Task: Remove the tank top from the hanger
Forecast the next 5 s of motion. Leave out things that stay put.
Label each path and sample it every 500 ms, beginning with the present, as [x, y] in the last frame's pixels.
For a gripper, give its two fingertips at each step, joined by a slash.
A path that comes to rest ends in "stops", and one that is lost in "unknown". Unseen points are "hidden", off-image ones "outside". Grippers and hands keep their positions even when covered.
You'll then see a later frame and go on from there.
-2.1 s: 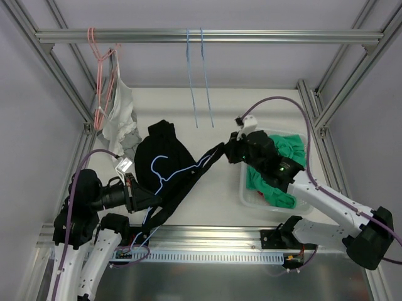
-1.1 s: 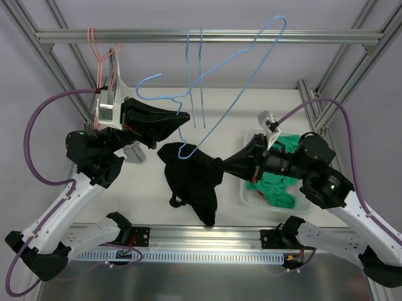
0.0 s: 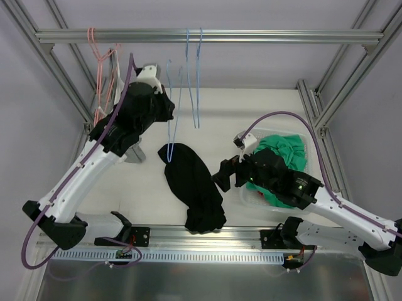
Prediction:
black tank top: [193, 186] [193, 186] [193, 186] [193, 186] [206, 179] [220, 171] [253, 154] [284, 144] [268, 170] [265, 164] [264, 166]
blue wire hanger: [173, 112] [173, 77] [181, 80] [185, 80] stops
white plastic basket: [276, 171] [276, 171] [276, 171] [276, 171] [276, 171] [276, 171] [276, 171] [276, 171] [276, 170] [273, 167] [271, 165]
robot's left gripper: [173, 105]/[174, 105] [174, 67]/[174, 67] [182, 74]/[183, 74] [143, 102]/[169, 101] [116, 145]/[142, 143] [115, 160]/[139, 160] [114, 160]/[138, 160] [113, 160]/[138, 160] [111, 161]/[135, 160] [105, 155]/[131, 152] [91, 131]/[120, 128]
robot's right gripper: [212, 177]/[230, 165] [217, 175]/[235, 163] [215, 176]/[233, 164] [199, 189]/[215, 176] [190, 190]/[198, 185] [208, 168]/[209, 168] [269, 122]/[270, 122] [293, 127]/[294, 127] [277, 162]/[278, 162] [268, 158]/[271, 158] [263, 157]/[285, 156]

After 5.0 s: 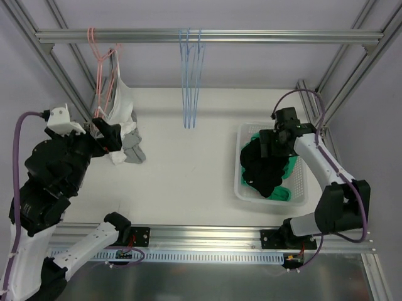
white tank top: [119, 118] [119, 118] [119, 118] [121, 117] [126, 115] [135, 113] [147, 137] [156, 166] [161, 175] [169, 179] [184, 187]
pink wire hanger: [106, 80] [106, 80] [106, 80] [110, 80] [118, 78] [126, 77] [141, 123] [157, 175] [162, 189] [165, 176] [169, 143]
robot's left gripper: [90, 128]/[119, 124] [93, 82]/[122, 77] [94, 77]/[116, 74] [105, 78]/[119, 77] [116, 76]/[116, 76] [124, 73]/[125, 73] [137, 112]/[138, 112] [153, 183]/[153, 183] [159, 191]/[159, 191] [160, 192]/[160, 192] [158, 170]/[158, 170]
robot's right gripper: [265, 157]/[287, 155] [278, 146]/[304, 145] [257, 154]/[276, 149] [252, 155]/[270, 148] [251, 156]/[268, 150] [250, 155]/[267, 148] [239, 162]/[251, 152] [201, 183]/[211, 171] [192, 173]/[200, 167] [207, 158]/[207, 158] [232, 143]/[232, 143]

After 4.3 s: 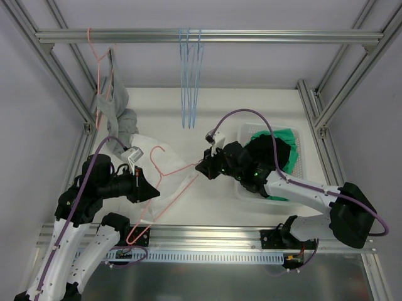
white tank top: [163, 176] [178, 183] [193, 191] [206, 198] [205, 198] [205, 198] [205, 198] [205, 198] [205, 198] [204, 199] [233, 163]
pink wire hanger: [163, 189] [167, 156] [172, 122] [164, 95] [157, 117] [160, 104] [167, 75] [169, 77] [164, 77] [171, 78] [169, 78]
robot's left gripper: [160, 192]/[160, 192] [160, 187]/[160, 188] [163, 136]/[163, 137] [150, 122]/[150, 123] [142, 140]/[143, 140] [160, 88]/[160, 88] [167, 72]/[168, 72] [169, 79]/[173, 79] [122, 109]/[150, 109] [92, 142]/[121, 138] [91, 165]/[118, 159]
robot's right gripper: [196, 167]/[196, 167] [229, 142]/[229, 142] [238, 144]/[238, 144] [197, 186]/[200, 183] [205, 186]/[223, 173] [211, 181]/[230, 169] [216, 179]/[235, 167] [214, 179]/[233, 168] [204, 196]/[220, 185] [207, 197]/[207, 197] [249, 141]/[249, 141]

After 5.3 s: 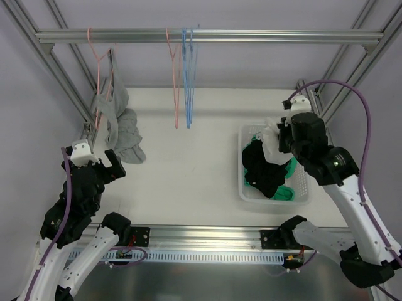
black tank top: [266, 167] [258, 160] [256, 157] stops
white tank top: [275, 144] [263, 155] [266, 154] [266, 154] [267, 153] stops
pink wire hanger: [175, 78] [167, 78] [174, 78] [170, 78] [168, 78] [169, 78] [172, 78] stops
gray tank top: [121, 120] [121, 120] [121, 120] [121, 120] [121, 121] [127, 132] [138, 151] [150, 169] [157, 170] [164, 171] [165, 172]
pink wire hanger: [102, 79] [102, 79] [102, 79] [102, 79] [105, 79] [118, 103] [137, 146] [154, 183] [158, 183] [162, 183] [165, 169]
white plastic basket: [273, 164] [266, 154] [264, 151] stops
robot's left gripper: [91, 163]/[118, 157] [83, 153]/[110, 146] [79, 100]/[110, 90] [74, 72]/[102, 64] [102, 73]/[105, 73] [106, 67]/[106, 67] [121, 110]/[121, 110] [159, 186]/[159, 186] [165, 190]/[165, 190] [166, 191]/[166, 191] [163, 179]/[163, 179]
robot's right gripper: [282, 135]/[282, 135] [263, 160]/[263, 160] [268, 154]/[289, 159] [267, 148]/[289, 149] [251, 157]/[267, 151] [249, 157]/[264, 150] [237, 166]/[247, 154] [207, 187]/[216, 174] [187, 178]/[196, 171] [201, 163]/[201, 163] [221, 153]/[221, 153]

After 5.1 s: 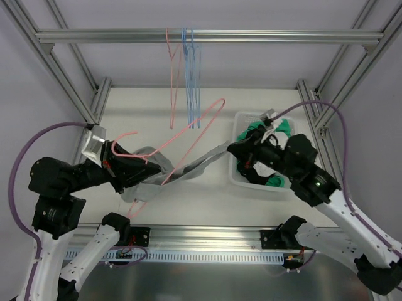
gray tank top: [162, 174] [168, 185] [174, 186] [174, 186] [174, 186] [174, 186] [174, 186] [174, 186] [177, 188] [198, 183] [254, 146]
pink wire hanger: [166, 154] [170, 101] [97, 125] [132, 125] [152, 80] [158, 75] [161, 76] [162, 77] stops
robot's left gripper: [161, 166]/[161, 167] [162, 124]/[163, 124] [100, 132]/[100, 132] [138, 118]/[138, 118] [161, 74]/[161, 74] [165, 68]/[165, 68] [147, 81]/[170, 79] [94, 126]/[121, 120] [106, 162]/[131, 157] [102, 163]/[126, 157] [100, 163]/[125, 157]
robot's right gripper: [226, 146]/[226, 146] [206, 174]/[206, 174] [187, 194]/[192, 189] [200, 178]/[218, 165] [210, 185]/[227, 171] [210, 186]/[227, 172] [197, 195]/[212, 180] [181, 199]/[195, 185] [168, 187]/[175, 180] [188, 167]/[188, 167] [258, 111]/[258, 111]

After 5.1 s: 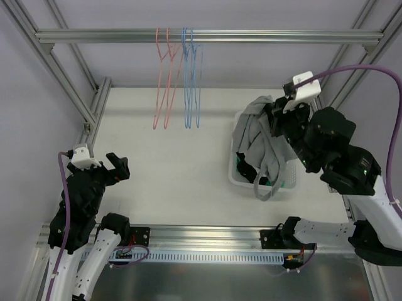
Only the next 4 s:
gray tank top: [263, 141] [261, 126] [256, 149] [260, 149] [268, 149] [271, 146] stops
robot's left gripper: [100, 163]/[125, 157] [102, 162]/[127, 157] [104, 161]/[129, 156] [105, 161]/[130, 157] [106, 161]/[131, 157] [106, 161]/[130, 158] [104, 160]/[129, 155] [105, 152]/[130, 146] [108, 162]/[132, 158]
robot's right gripper: [266, 103]/[266, 103] [275, 96]/[275, 96] [272, 158]/[272, 158] [278, 160]/[278, 160] [290, 157]/[290, 157] [293, 144]/[299, 142] [293, 127]/[318, 122] [294, 152]/[323, 152] [297, 168]/[326, 168]

